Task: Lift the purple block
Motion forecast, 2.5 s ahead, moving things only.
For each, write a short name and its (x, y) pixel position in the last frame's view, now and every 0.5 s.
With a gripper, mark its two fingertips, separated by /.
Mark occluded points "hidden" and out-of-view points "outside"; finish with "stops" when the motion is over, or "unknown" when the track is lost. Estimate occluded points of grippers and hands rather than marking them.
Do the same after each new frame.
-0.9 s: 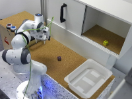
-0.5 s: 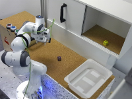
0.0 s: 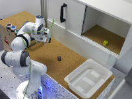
gripper: (45, 42)/(38, 40) (49, 44)/(42, 42) (56, 52)/(49, 50) (60, 54)/(52, 53) (62, 54)/(55, 54) (63, 55)/(56, 56)

